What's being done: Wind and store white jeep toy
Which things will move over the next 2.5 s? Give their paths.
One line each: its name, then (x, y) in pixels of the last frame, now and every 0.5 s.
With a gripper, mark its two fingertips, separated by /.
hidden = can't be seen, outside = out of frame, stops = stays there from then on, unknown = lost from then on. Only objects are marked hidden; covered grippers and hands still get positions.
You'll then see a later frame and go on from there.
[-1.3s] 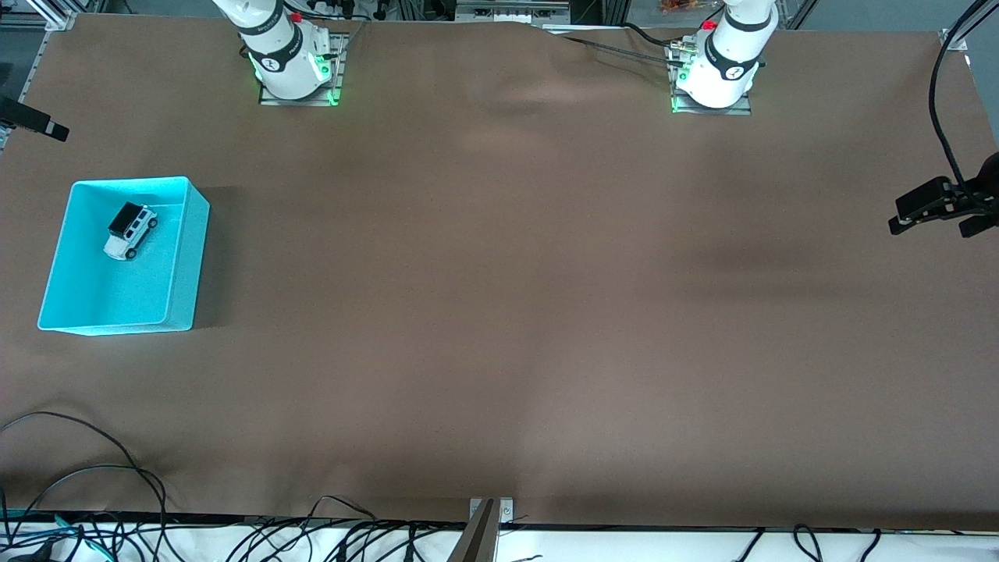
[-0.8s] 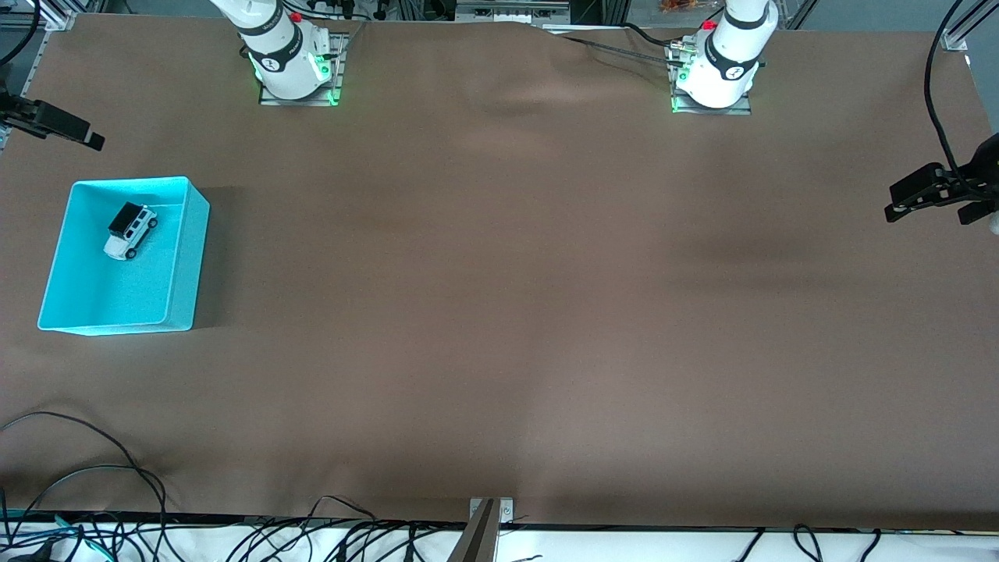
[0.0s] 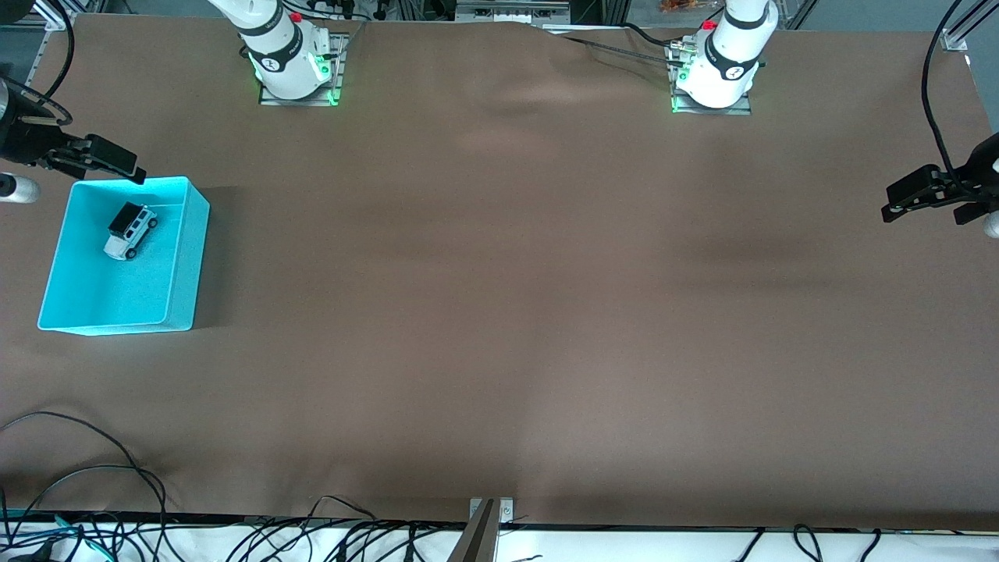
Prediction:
robot's right gripper: (86, 174)/(141, 179) (96, 178)/(153, 181) (102, 179)/(160, 183) (89, 180)/(147, 183) (85, 180)/(143, 183) (80, 180)/(138, 183)

